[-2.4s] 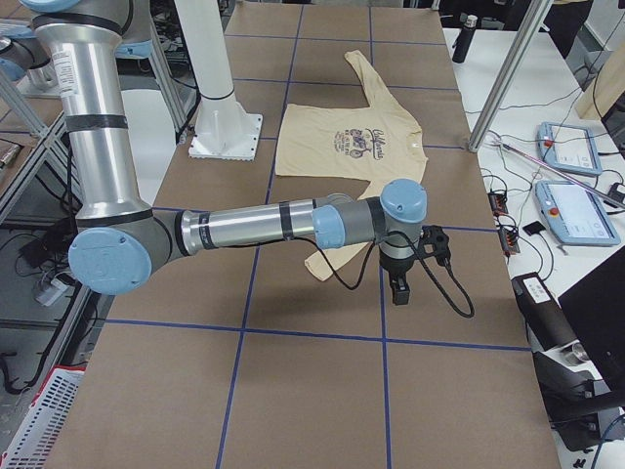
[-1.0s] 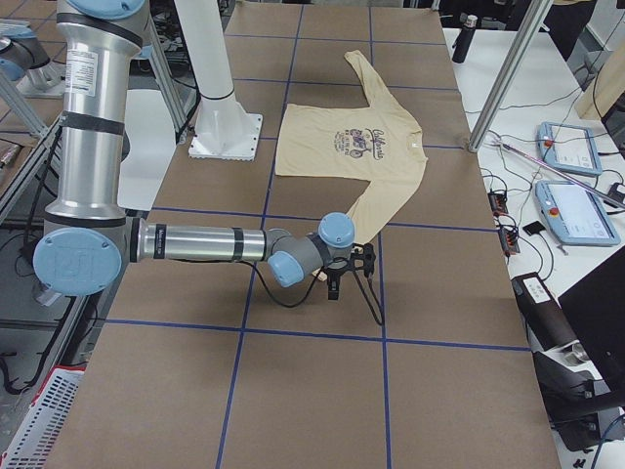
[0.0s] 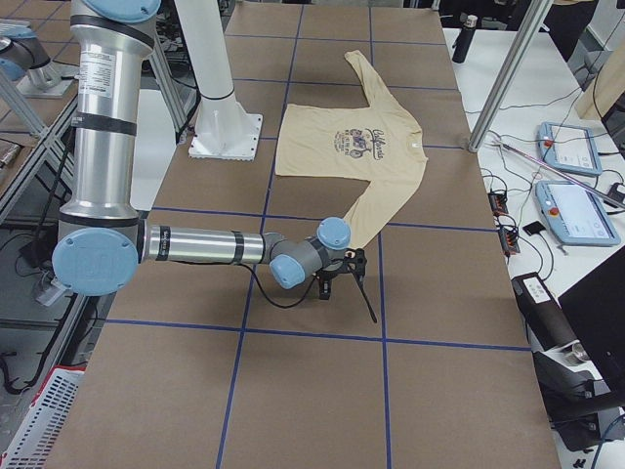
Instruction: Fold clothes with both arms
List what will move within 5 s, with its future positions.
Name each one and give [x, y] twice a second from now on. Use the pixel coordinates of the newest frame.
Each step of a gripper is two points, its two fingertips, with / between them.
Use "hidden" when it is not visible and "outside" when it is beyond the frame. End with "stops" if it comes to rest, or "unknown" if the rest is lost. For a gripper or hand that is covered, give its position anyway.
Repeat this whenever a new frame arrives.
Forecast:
robot's right gripper: [324, 271]/[323, 295] [325, 274]/[324, 289] [325, 279]/[325, 279] [323, 261]/[323, 261] [322, 271]/[321, 271] [323, 269]/[320, 286] [326, 270]/[322, 287] [327, 271]/[324, 287] [326, 277]/[326, 281] [328, 270]/[328, 270] [341, 232]/[341, 232]

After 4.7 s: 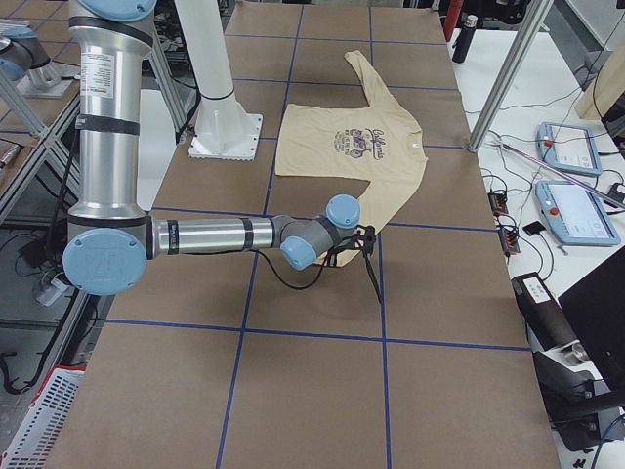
cream long-sleeve printed shirt: [358, 152] [358, 148] [358, 143] [356, 139] [354, 136] stops
robot's left gripper: outside outside outside outside outside outside outside [365, 16]/[358, 23] [368, 32]/[363, 40] [366, 39]/[364, 44] [364, 45]/[361, 49]
robot's right gripper: [331, 256]/[331, 257] [358, 202]/[358, 202] [391, 146]/[391, 146] [405, 92]/[405, 92] [395, 75]/[395, 75] [387, 71]/[387, 73] [390, 63]/[388, 78] [384, 96]/[380, 115] [377, 138]/[373, 159] [371, 153]/[366, 175] [370, 156]/[365, 177]

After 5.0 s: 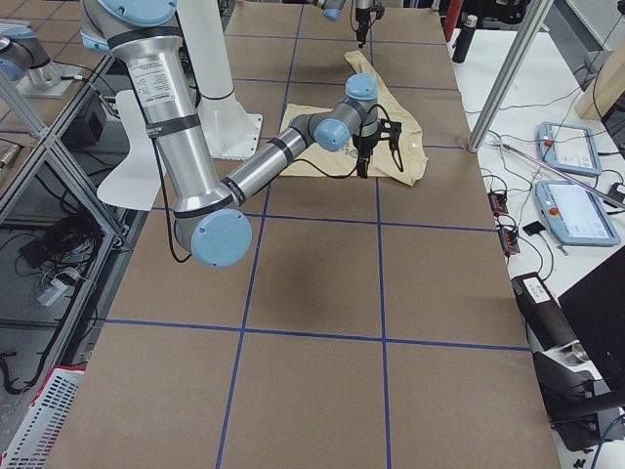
robot's left gripper: [364, 45]/[361, 49] [362, 49]/[359, 52] [360, 51]/[357, 55] [359, 52]/[357, 55] [359, 51]/[359, 52] [369, 43]/[369, 43] [376, 66]/[376, 66] [381, 93]/[381, 93] [393, 109]/[393, 109] [398, 121]/[398, 121] [398, 137]/[401, 138]
robot's right gripper: [370, 156]/[365, 177] [370, 157]/[364, 179] [370, 158]/[364, 179] [370, 158]/[364, 179] [368, 156]/[363, 178] [362, 169]/[358, 191] [360, 184]/[357, 207] [363, 189]/[359, 212] [364, 191]/[360, 213] stops

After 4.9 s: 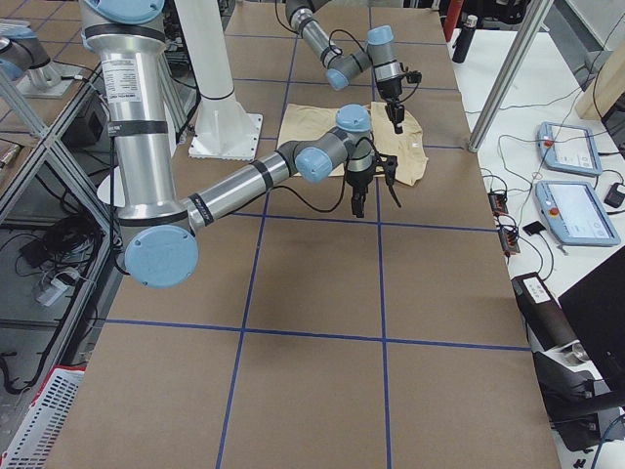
robot's left gripper: [399, 134]/[400, 135] [393, 136]/[399, 137] [373, 115]/[376, 116] [367, 89]/[368, 91] [366, 84]/[367, 86] [366, 85]/[366, 86] [366, 85]/[366, 87] [366, 85]/[366, 87] [365, 85]/[366, 87] [365, 85]/[366, 87] [338, 93]/[340, 96]
robot's right gripper: [365, 194]/[361, 217] [364, 187]/[359, 210] [344, 150]/[334, 169] [305, 149]/[291, 164] [296, 162]/[280, 175] [292, 166]/[278, 177] [289, 167]/[276, 177] [286, 167]/[275, 177] [284, 169]/[278, 174] [278, 170]/[278, 170] [275, 166]/[275, 166]

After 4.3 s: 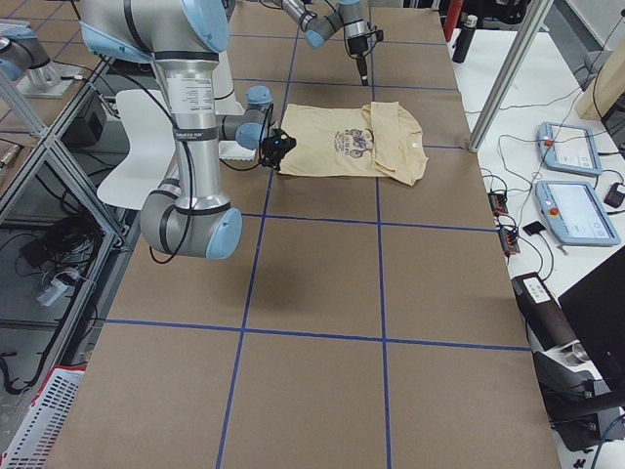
robot's left gripper: [365, 85]/[366, 87] [352, 90]/[355, 92] [303, 96]/[306, 101] [283, 103]/[285, 108] [284, 103]/[286, 108] [285, 104]/[288, 109] [286, 106]/[288, 110] [287, 108]/[289, 112] [290, 105]/[291, 105] [276, 95]/[276, 95] [267, 90]/[267, 90]
robot's right gripper: [278, 171]/[278, 171] [276, 166]/[276, 166] [274, 167]/[274, 167] [274, 167]/[274, 167] [274, 167]/[274, 167] [273, 167]/[273, 167] [273, 167]/[273, 167] [272, 167]/[272, 167] [272, 169]/[272, 169] [266, 165]/[266, 165] [262, 159]/[262, 159]

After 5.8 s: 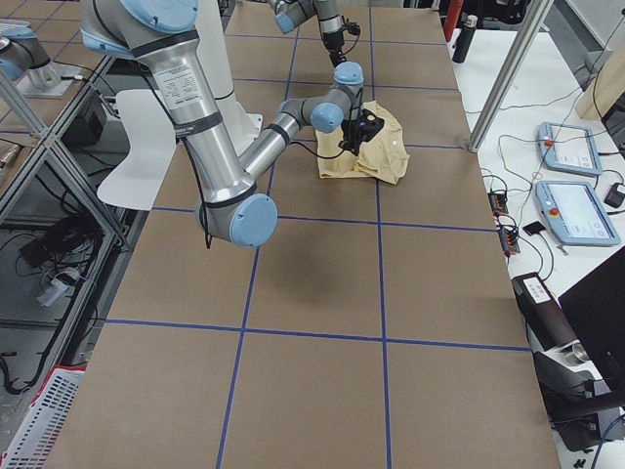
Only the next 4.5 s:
cream long-sleeve printed shirt: [361, 142] [366, 141] [371, 140] stops
robot's left gripper: [343, 80]/[343, 81] [362, 76]/[362, 76] [378, 85]/[378, 86] [388, 94]/[388, 94] [393, 97]/[393, 97] [392, 97]/[394, 98] [397, 87]/[399, 88] [391, 78]/[394, 78] stops
robot's right gripper: [355, 154]/[355, 154] [399, 159]/[399, 159] [418, 163]/[418, 163] [415, 169]/[415, 169] [413, 174]/[413, 174] [418, 165]/[411, 174] [414, 149]/[401, 165] [380, 160]/[362, 174] [360, 165]/[340, 177] [351, 166]/[333, 177]

